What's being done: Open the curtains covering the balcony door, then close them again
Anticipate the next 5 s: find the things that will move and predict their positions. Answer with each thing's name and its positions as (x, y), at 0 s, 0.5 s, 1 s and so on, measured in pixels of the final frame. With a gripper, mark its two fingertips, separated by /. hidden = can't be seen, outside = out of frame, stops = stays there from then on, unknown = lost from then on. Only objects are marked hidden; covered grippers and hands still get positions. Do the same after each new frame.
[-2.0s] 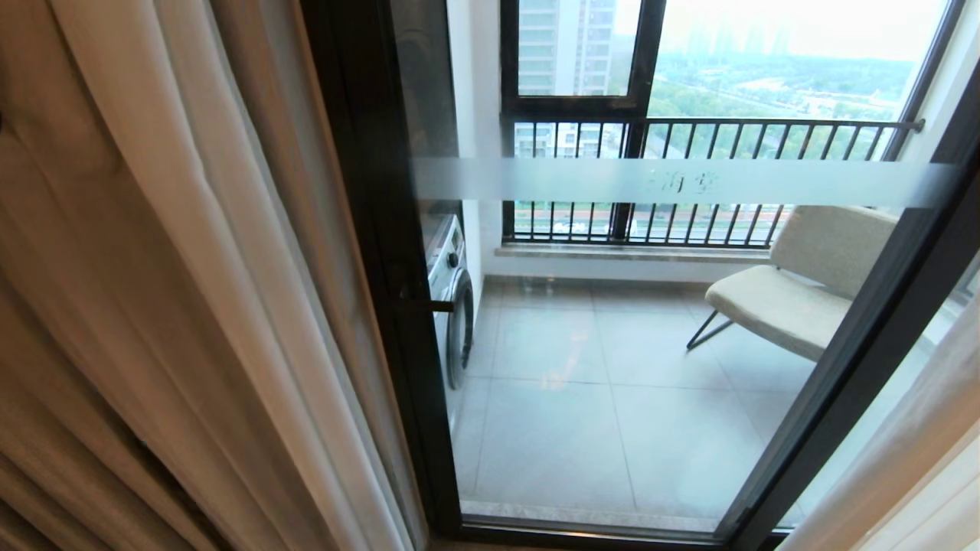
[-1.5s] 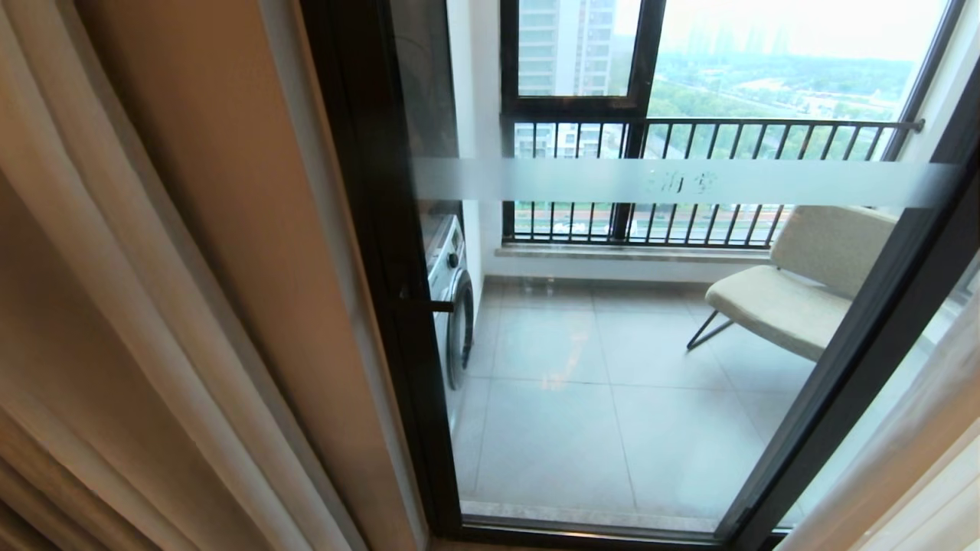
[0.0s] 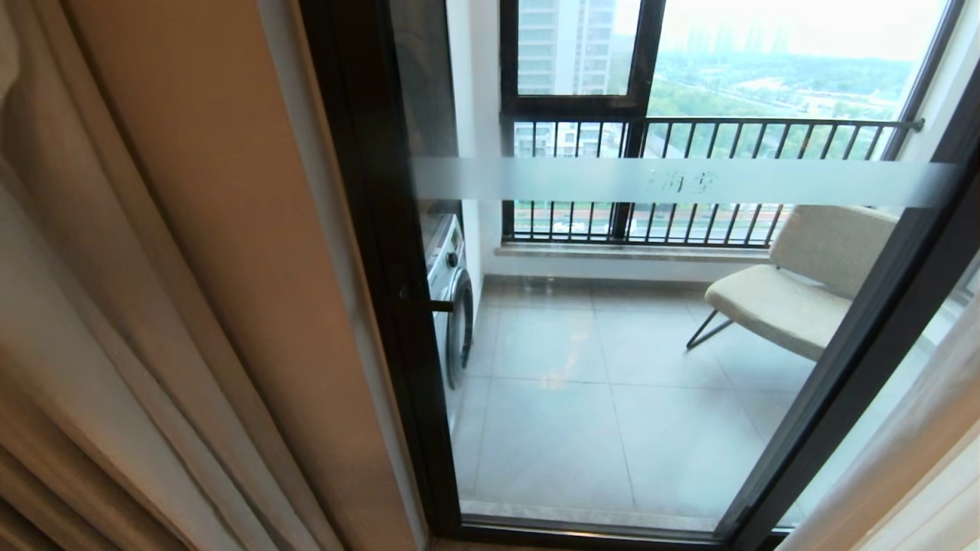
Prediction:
sheer white curtain: (110, 329) (110, 315) (118, 307) stops
robot's left gripper: outside outside outside outside/(11, 22) outside/(12, 38) outside outside outside outside (71, 403)/(74, 403) (93, 546)/(96, 547)

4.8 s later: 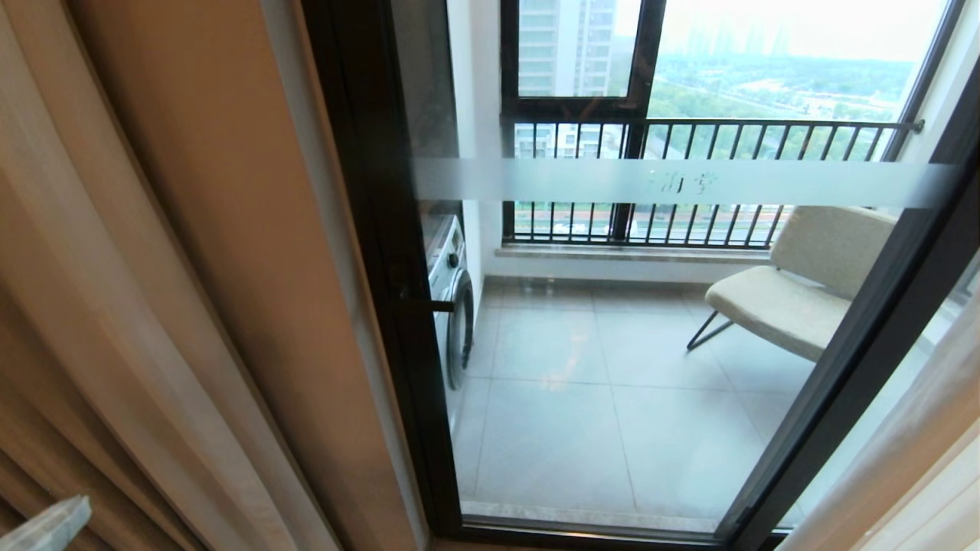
sheer white curtain: (116, 306) (116, 306) (116, 306) (116, 306) (116, 306) (116, 306) (108, 323) (98, 345) (88, 375) (79, 409) (76, 425)
sheer white curtain: (916, 467) (916, 467) (916, 467) (916, 467) (916, 467) (916, 467) (909, 448) (901, 424) (887, 382) (871, 338) (860, 316)
robot's left gripper: (84, 495)/(87, 495) outside outside stops

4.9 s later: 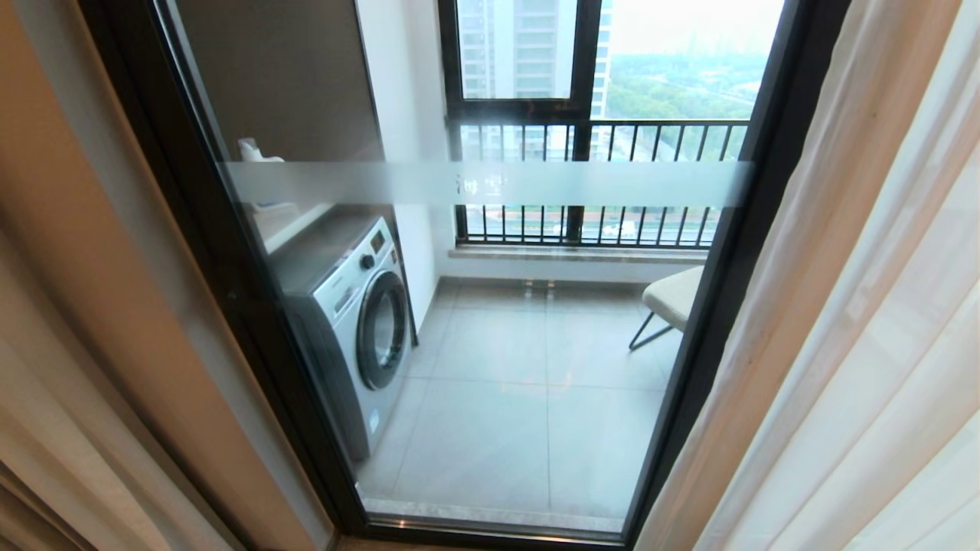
robot's right gripper: outside outside outside outside outside outside outside outside (970, 224)/outside (919, 189)/outside (878, 128)/(975, 126)

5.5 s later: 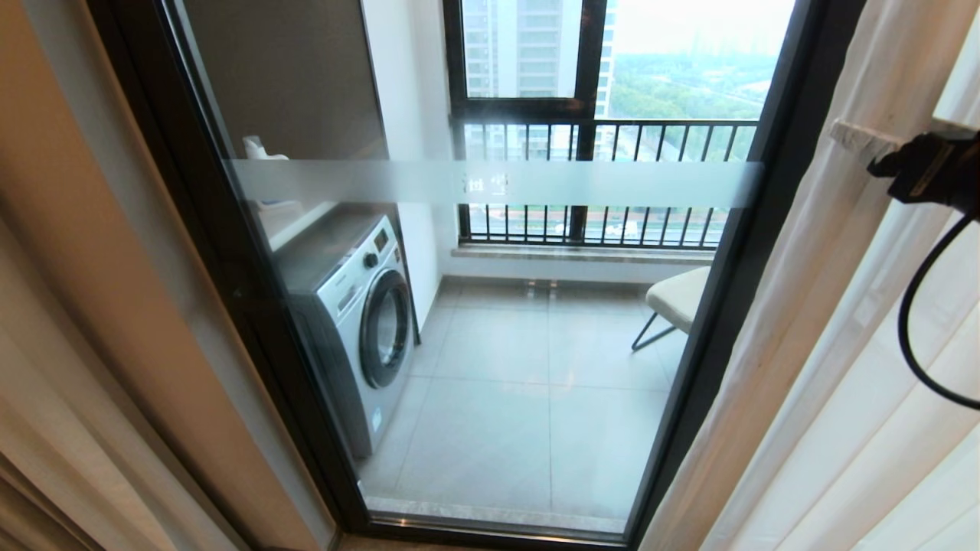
sheer white curtain: (864, 320) (863, 320) (861, 317) (867, 321) (874, 324) (879, 325) (885, 327) (889, 330) stops
robot's right gripper: (835, 116)/(926, 114) (812, 112)/(900, 110) (810, 116)/(876, 114) (858, 115)/(861, 115) (905, 106)/(908, 106) (924, 105)/(926, 105) (949, 101)/(951, 101) (951, 111)/(954, 112) (956, 118)/(959, 118) (958, 120)/(961, 120) (963, 127)/(966, 127)

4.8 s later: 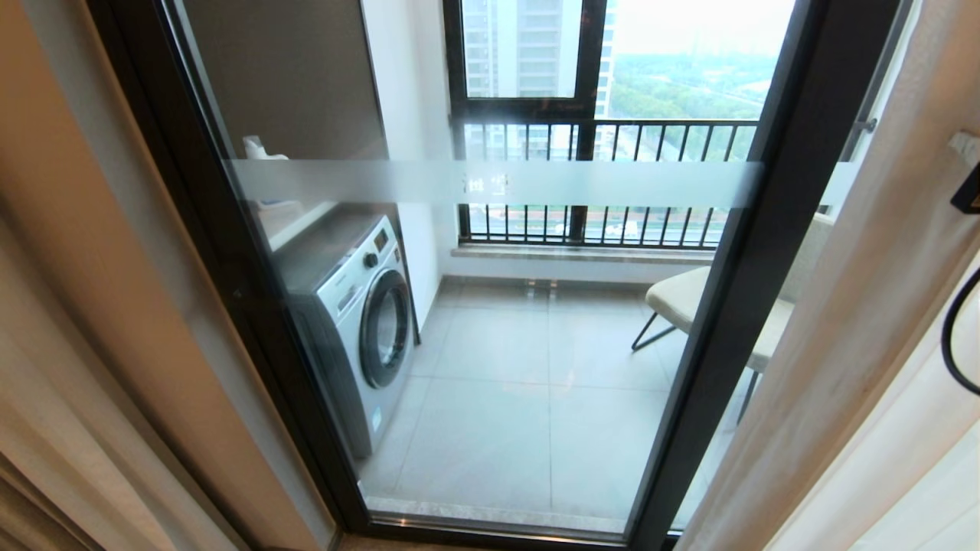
sheer white curtain: (78, 421) (77, 424) (68, 443) (59, 461) (51, 478) (43, 491) (35, 503) (28, 515) (18, 528) (11, 537) (9, 539)
sheer white curtain: (893, 335) (887, 334) (881, 340) (881, 351) (884, 364) (886, 373) (887, 381) (888, 389) (889, 386) (892, 385) (896, 390)
robot's right gripper: (961, 127)/(964, 127) (966, 127)/(969, 127) (978, 129)/outside outside outside outside outside outside outside stops

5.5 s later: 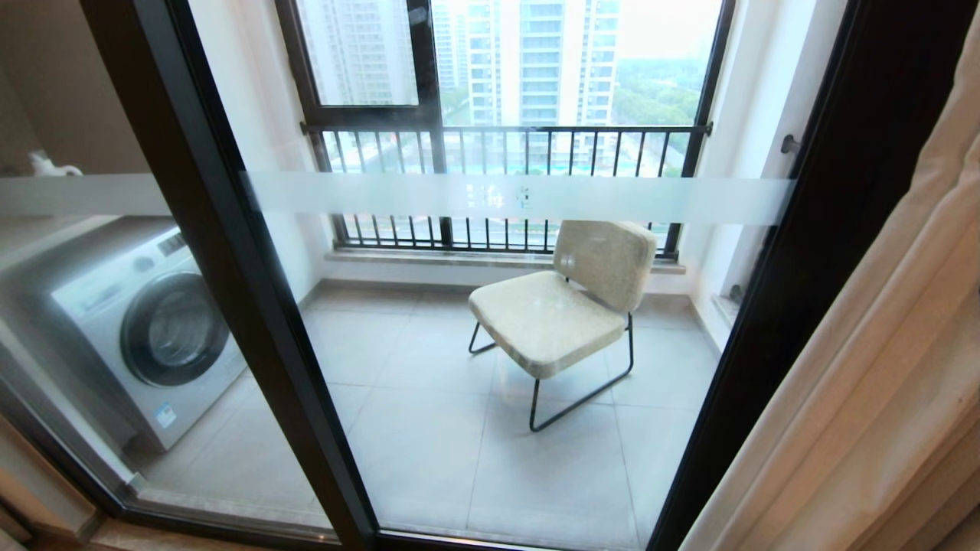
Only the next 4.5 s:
sheer white curtain: (900, 395) (905, 410) (910, 430) (921, 457) (934, 488) (943, 505) (945, 505) (944, 498) (929, 464) (916, 436)

